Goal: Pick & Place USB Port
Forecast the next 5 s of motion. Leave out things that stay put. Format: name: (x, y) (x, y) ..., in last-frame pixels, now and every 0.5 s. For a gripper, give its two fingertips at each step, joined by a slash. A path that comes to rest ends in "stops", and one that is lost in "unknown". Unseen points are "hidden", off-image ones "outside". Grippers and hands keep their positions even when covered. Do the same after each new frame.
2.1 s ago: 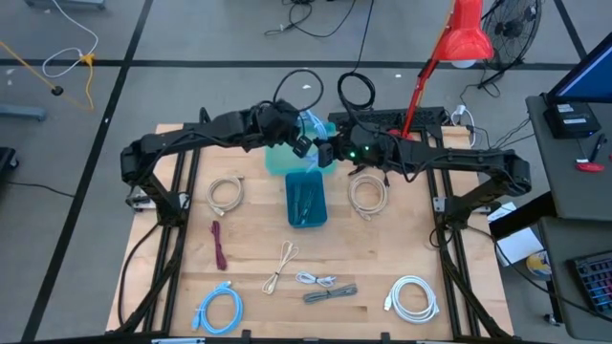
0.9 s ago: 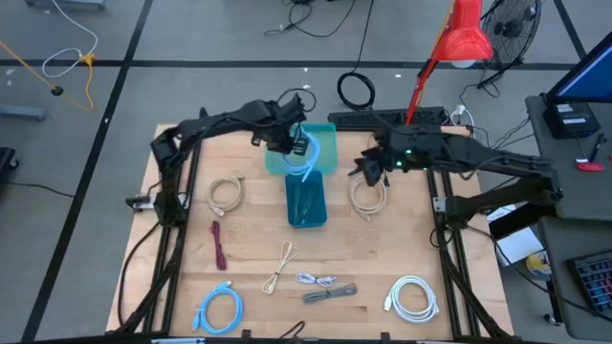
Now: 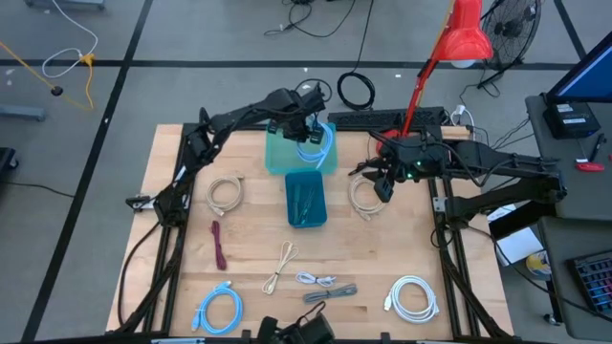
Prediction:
robot's left gripper: (298, 140)/(300, 140) (300, 141)/(302, 142) (302, 146)/(304, 147) (302, 142)/(304, 143) (304, 148)/(305, 149) (301, 148)/(307, 149) (298, 142)/(305, 144) (320, 147)/(321, 147) (328, 145)/(328, 145) (330, 158)/(330, 158) (317, 157)/(317, 157)

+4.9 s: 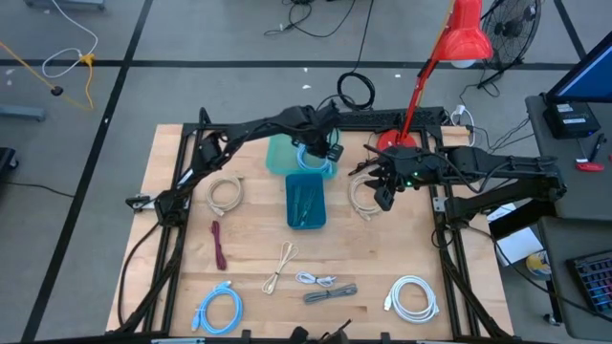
robot's left gripper: (325, 156)/(325, 156) (293, 155)/(293, 155) (295, 161)/(295, 161) (299, 162)/(299, 162) (301, 156)/(301, 156) (297, 136)/(297, 136) (291, 170)/(291, 170) (271, 204)/(271, 204) (234, 214)/(234, 214) (215, 195)/(216, 195) (209, 185)/(213, 185)
robot's right gripper: (365, 182)/(369, 175) (366, 181)/(370, 174) (369, 180)/(373, 172) (369, 180)/(373, 173) (369, 181)/(373, 173) (368, 180)/(372, 172) (368, 180)/(371, 172) (367, 175)/(372, 168) (361, 175)/(366, 170) (349, 178)/(354, 173) (346, 186)/(351, 180)

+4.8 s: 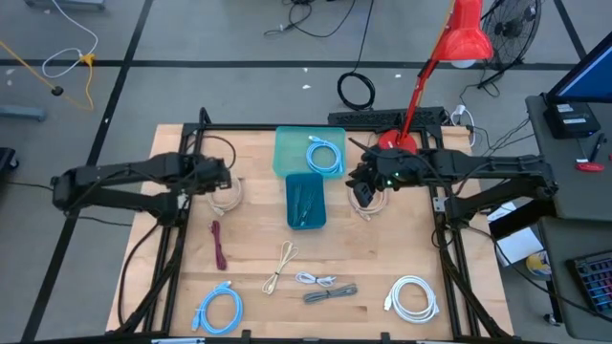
beige coiled cable: (225, 194) (225, 194) (225, 194) (225, 194) (229, 189) (241, 171) (280, 149) (311, 142) (322, 143) (309, 152) (299, 151)
robot's left gripper: (210, 186)/(212, 186) (207, 185)/(220, 187) (209, 181)/(222, 186) (203, 186)/(216, 191) (215, 192)/(217, 192) (226, 168)/(228, 168) (271, 130)/(273, 131) (298, 140)/(300, 140) (309, 141)/(311, 142) (294, 146)/(296, 147) (280, 147)/(282, 148)
robot's right gripper: (346, 183)/(351, 177) (346, 191)/(349, 184) (347, 195)/(350, 188) (348, 195)/(350, 188) (344, 191)/(347, 184) (344, 191)/(347, 184) (344, 192)/(347, 184) (347, 194)/(350, 186) stops

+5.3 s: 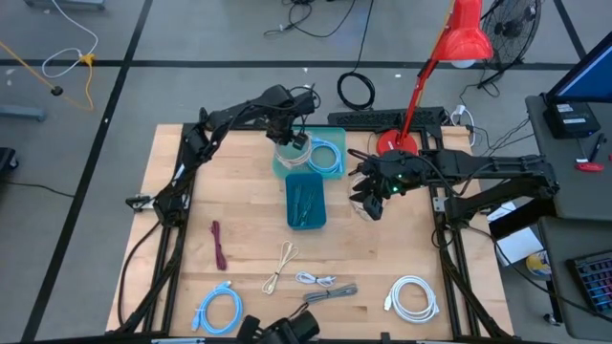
beige coiled cable: (294, 150) (294, 154) (291, 156) (288, 158) stops
robot's left gripper: (278, 145)/(279, 146) (279, 149)/(281, 150) (271, 152)/(273, 153) (268, 151)/(271, 153) (265, 150)/(273, 155) (290, 136)/(298, 142) (288, 171)/(295, 180) (284, 209)/(291, 220) (281, 216)/(289, 226) (281, 219)/(288, 230) (278, 221)/(286, 231)
robot's right gripper: (351, 197)/(353, 190) (352, 200)/(355, 192) (352, 200)/(355, 193) (352, 201)/(355, 193) (353, 201)/(355, 193) (352, 199)/(355, 192) (354, 198)/(356, 191) (362, 207)/(367, 202) (360, 204)/(365, 200) (353, 211)/(358, 207) (351, 210)/(356, 206)

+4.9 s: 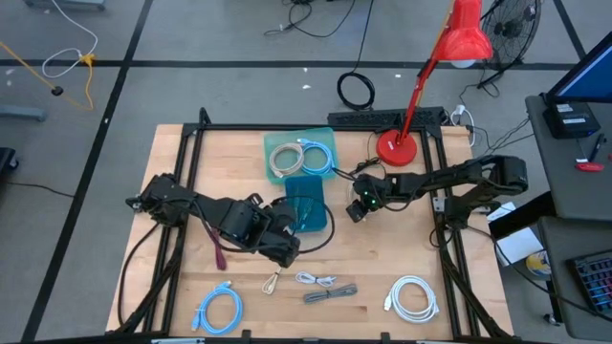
maroon bundled cable: (219, 246) (219, 246) (219, 246) (219, 246) (219, 246) (219, 246) (237, 235) (275, 211) (299, 202) (302, 206) (302, 207)
robot's left gripper: (278, 221)/(286, 231) (274, 224)/(282, 233) (236, 230)/(244, 238) (204, 256)/(215, 256) (207, 247)/(218, 245) (212, 241)/(223, 239) (219, 246)/(221, 246) (271, 211)/(272, 211) (310, 192)/(311, 192) (307, 201)/(308, 201) (303, 203)/(305, 203)
robot's right gripper: (351, 210)/(356, 206) (347, 212)/(351, 209) (351, 215)/(353, 211) (358, 224)/(359, 219) (361, 227)/(360, 222) (366, 228)/(365, 223) (368, 234)/(366, 228) stops

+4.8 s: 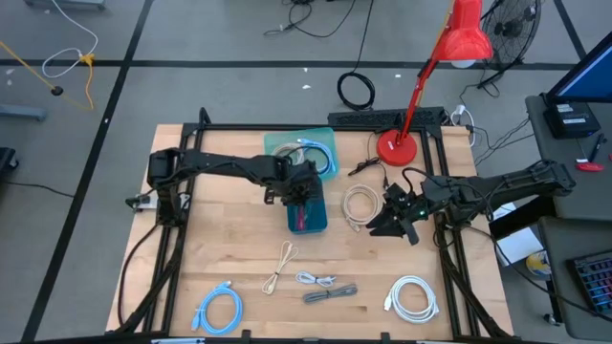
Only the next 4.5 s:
blue coiled cable: (219, 309) (219, 309) (219, 309) (219, 309) (219, 309) (219, 309) (218, 308) (220, 307) (235, 285) (261, 226)
robot's left gripper: (303, 204)/(304, 204) (301, 202)/(308, 202) (311, 197)/(319, 198) (275, 263)/(283, 266) (214, 302)/(224, 303) (210, 298)/(219, 300) (201, 287)/(209, 292) (205, 295)/(213, 299) (221, 279)/(223, 280) (257, 205)/(259, 205)

